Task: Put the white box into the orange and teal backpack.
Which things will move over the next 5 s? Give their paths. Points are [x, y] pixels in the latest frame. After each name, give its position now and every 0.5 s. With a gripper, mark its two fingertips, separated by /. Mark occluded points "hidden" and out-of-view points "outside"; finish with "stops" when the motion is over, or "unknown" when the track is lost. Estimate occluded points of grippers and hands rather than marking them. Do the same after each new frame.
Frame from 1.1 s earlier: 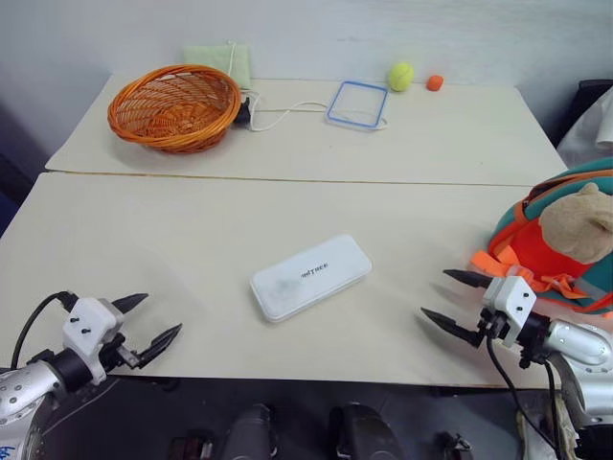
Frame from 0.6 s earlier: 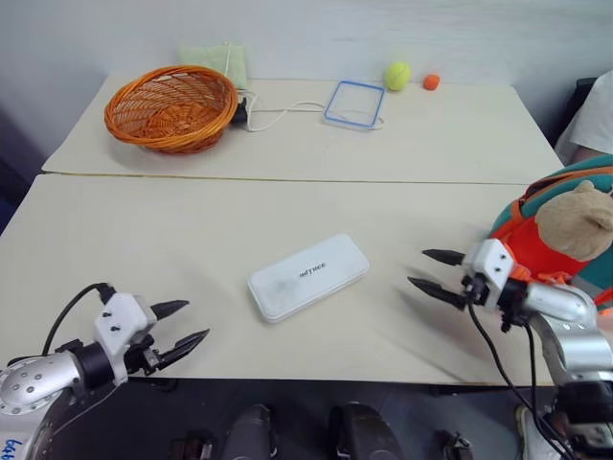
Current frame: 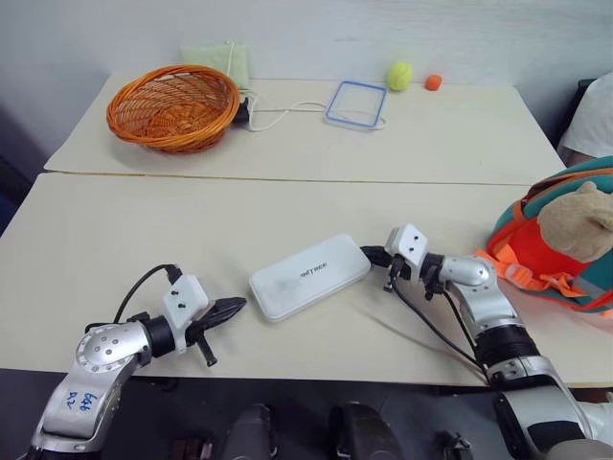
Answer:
white plastic box: [310, 277] [314, 286] [313, 286] [311, 285] [314, 284] [335, 283] [345, 272] [330, 273] [285, 246] [218, 205] [176, 189]
orange and teal backpack: [573, 237] [573, 237] [575, 239] [579, 241] [581, 243] [581, 243] [578, 240] [573, 237] [530, 225] [454, 210] [378, 216]
beige plush keychain: [579, 222] [579, 222] [584, 225] [589, 228] [594, 231] [593, 231] [589, 229] [583, 223] [499, 198] [377, 182] [325, 236]
left gripper: [245, 299]/[246, 302] [252, 287]/[252, 290] [266, 283]/[267, 284] [280, 282]/[283, 278] [297, 283]/[300, 277] [316, 293]/[319, 293] [321, 291]/[326, 295] [308, 291]/[312, 296] [272, 263]/[276, 267] [216, 224]/[221, 226] [177, 214]/[181, 215]
right gripper: [359, 248]/[358, 251] [375, 285]/[374, 288] [375, 290]/[374, 294] [373, 289]/[372, 293] [375, 290]/[374, 294] [425, 293]/[416, 301] [575, 289]/[539, 311] [589, 292]/[572, 305] [470, 259]/[465, 260] [363, 249]/[358, 251] [361, 284]/[356, 287]

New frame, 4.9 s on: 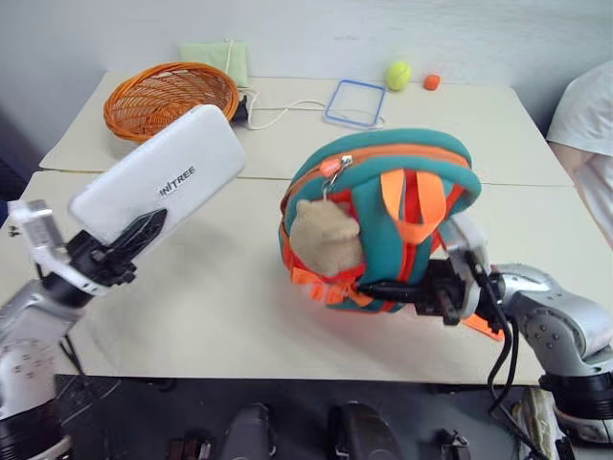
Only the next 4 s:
white plastic box: [159, 184] [244, 210] hidden hidden hidden hidden hidden hidden hidden
orange and teal backpack: [376, 217] [383, 215] [397, 218] [401, 224] [396, 233] [393, 234] [391, 228] [373, 202] [385, 201]
beige plush keychain: [325, 237] [328, 235] [333, 233] [329, 238] [324, 255] [321, 261] [318, 258] [249, 200] [275, 249]
left gripper: [163, 209]/[167, 209] [236, 237]/[240, 240] [333, 219]/[335, 224] [358, 211]/[359, 238] [322, 222]/[326, 275] [317, 232]/[320, 282] [306, 241]/[307, 258] [244, 184]/[248, 195] [276, 235]/[281, 245]
right gripper: [361, 285]/[356, 287] [359, 282]/[354, 285] [361, 286]/[356, 289] [361, 288]/[356, 291] [362, 290]/[358, 293] [360, 287]/[357, 290] [356, 275]/[352, 278] [365, 254]/[360, 255] [367, 251]/[363, 252]

